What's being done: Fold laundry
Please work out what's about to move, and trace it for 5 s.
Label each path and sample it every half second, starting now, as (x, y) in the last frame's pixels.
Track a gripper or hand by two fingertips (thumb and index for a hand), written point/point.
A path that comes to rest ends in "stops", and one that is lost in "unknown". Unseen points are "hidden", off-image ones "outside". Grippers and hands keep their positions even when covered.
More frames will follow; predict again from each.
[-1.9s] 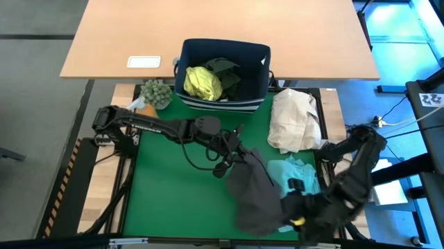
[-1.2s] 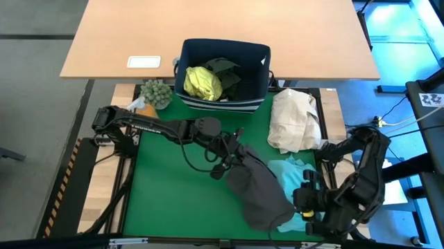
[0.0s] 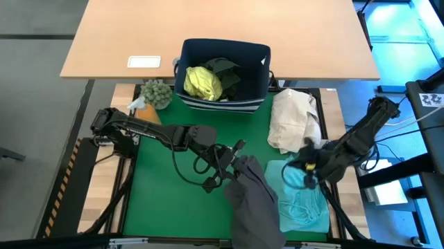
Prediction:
dark grey trousers: (254, 204) (265, 199) (273, 205) (266, 206) (258, 206) (245, 202) (238, 202) (236, 202) (251, 197) (258, 185) (264, 171)
turquoise shorts: (297, 195) (297, 195) (297, 195) (297, 195) (297, 195) (294, 194) (278, 189) (264, 185) (260, 185) stops
robot's left gripper: (248, 181)/(247, 183) (259, 175)/(257, 177) (273, 176)/(271, 178) (275, 176)/(273, 178) (265, 186)/(263, 187) (241, 177)/(239, 179) (231, 182)/(230, 184) (233, 185)/(231, 187) (241, 179)/(239, 182) (252, 154)/(251, 157) (261, 140)/(261, 143)
robot's right gripper: (287, 166)/(287, 166) (283, 169)/(283, 169) (288, 160)/(288, 159) (294, 154)/(295, 153) (307, 170)/(307, 170) (308, 187)/(308, 187) (286, 186)/(286, 186) (262, 171)/(262, 171) (276, 164)/(276, 164) (288, 157)/(288, 156) (290, 170)/(286, 159)

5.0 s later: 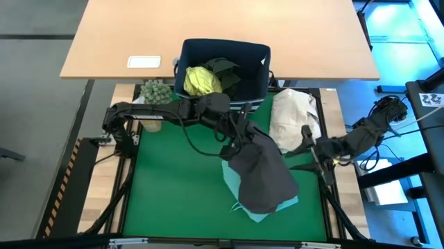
dark grey trousers: (264, 171) (268, 156) (271, 147) (277, 147) (275, 159) (267, 172) (257, 178) (252, 184) (252, 187) (253, 189) (252, 192)
robot's left gripper: (261, 140)/(261, 143) (267, 122)/(267, 125) (267, 121)/(266, 124) (268, 126)/(267, 129) (269, 139)/(268, 141) (257, 155)/(256, 157) (237, 152)/(233, 160) (222, 162)/(218, 171) (223, 193)/(219, 202) (227, 187)/(224, 195) (222, 172)/(222, 179)
robot's right gripper: (290, 170)/(286, 159) (279, 154)/(280, 135) (282, 157)/(283, 142) (296, 144)/(296, 143) (288, 159)/(288, 158) (269, 187)/(269, 186) (258, 197)/(258, 196) (258, 213)/(256, 205) (264, 216)/(261, 204) (267, 193)/(267, 182) (277, 177)/(278, 171)

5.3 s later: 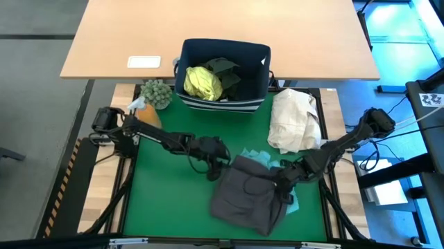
dark grey trousers: (249, 196) (250, 198) (251, 200) (253, 201) (273, 192) (273, 192) (286, 194) (289, 196) stops
turquoise shorts: (262, 188) (263, 190) (263, 192) (263, 194) (282, 200) (282, 200) (292, 199) (295, 199) stops
robot's left gripper: (231, 160)/(231, 167) (237, 152)/(236, 159) (225, 183)/(223, 191) (214, 177)/(214, 186) (211, 175)/(212, 185) (212, 174)/(212, 184) (212, 175)/(212, 185) (212, 175)/(213, 184) (214, 163)/(216, 172) (220, 149)/(221, 158) (223, 130)/(224, 139)
robot's right gripper: (277, 190)/(277, 189) (283, 204)/(283, 203) (267, 187)/(267, 186) (248, 179)/(248, 178) (283, 174)/(283, 174) (244, 190)/(244, 189) (262, 203)/(262, 202) (258, 205)/(258, 204) (240, 188)/(240, 188) (232, 164)/(232, 164) (228, 141)/(228, 141)

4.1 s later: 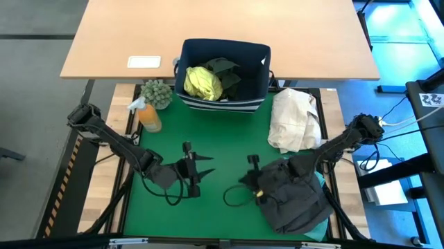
human hand: outside outside outside outside outside (262, 248)/(267, 240) (259, 248)/(264, 240) (255, 248)/(260, 239) (251, 248)/(256, 239) (245, 246)/(250, 228) (239, 243)/(244, 221)
robot's left gripper: (214, 159)/(216, 168) (221, 144)/(222, 152) (223, 130)/(224, 138) (221, 125)/(224, 134) (221, 127)/(223, 136) (214, 121)/(218, 129) (215, 118)/(219, 125) (213, 121)/(217, 128) stops
robot's right gripper: (238, 181)/(238, 181) (232, 159)/(232, 159) (228, 138)/(228, 138) (226, 111)/(226, 111) (232, 91)/(235, 86) (233, 81)/(238, 72) (223, 72)/(228, 63) (221, 83)/(224, 76) (229, 94)/(231, 85) (222, 73)/(226, 63) (218, 83)/(222, 75)

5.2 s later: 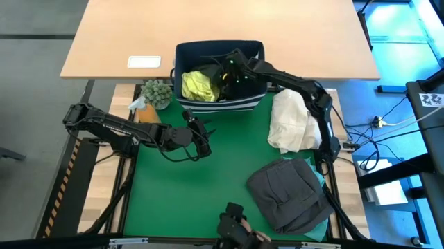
navy striped laundry basket: (221, 76) (221, 76) (221, 76) (221, 76) (213, 71) (212, 68) stops
dark green garment: (216, 80) (216, 80) (216, 80) (216, 80) (209, 73) stops
human hand: (237, 242)/(242, 220) (240, 244)/(245, 226) (242, 246)/(248, 232) (245, 248)/(251, 239) (243, 244)/(249, 223) (243, 245)/(249, 222) (237, 245)/(244, 223) (227, 244)/(239, 216) (223, 241)/(237, 212) (228, 240)/(239, 216) (238, 244)/(246, 227)
robot's right gripper: (219, 86)/(222, 78) (216, 83)/(218, 79) (217, 68)/(217, 68) (223, 74)/(224, 73) (222, 91)/(226, 80) (222, 92)/(227, 80) (214, 80)/(220, 67) (213, 64)/(222, 55) (211, 78)/(219, 70) (215, 80)/(216, 79) (217, 58)/(217, 58)

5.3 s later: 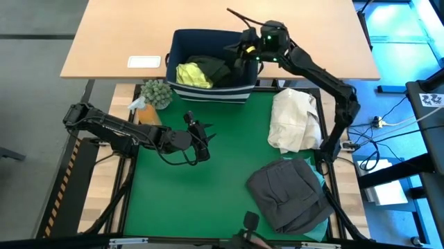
human hand: (246, 248)/(253, 235) (234, 242)/(245, 219) (225, 239)/(240, 208) (231, 243)/(246, 213) (234, 244)/(248, 215) (234, 245)/(245, 216) (233, 245)/(242, 219) (234, 247)/(241, 232) (233, 248)/(240, 233) (231, 247)/(240, 224) (229, 246)/(240, 219)
robot's right gripper: (223, 48)/(223, 48) (214, 60)/(216, 57) (214, 77)/(220, 70) (222, 89)/(227, 82) (224, 90)/(228, 84) (224, 90)/(224, 90) (217, 79)/(217, 79) (213, 60)/(213, 60) (215, 70)/(215, 69) (217, 96)/(222, 87) (218, 96)/(220, 93)

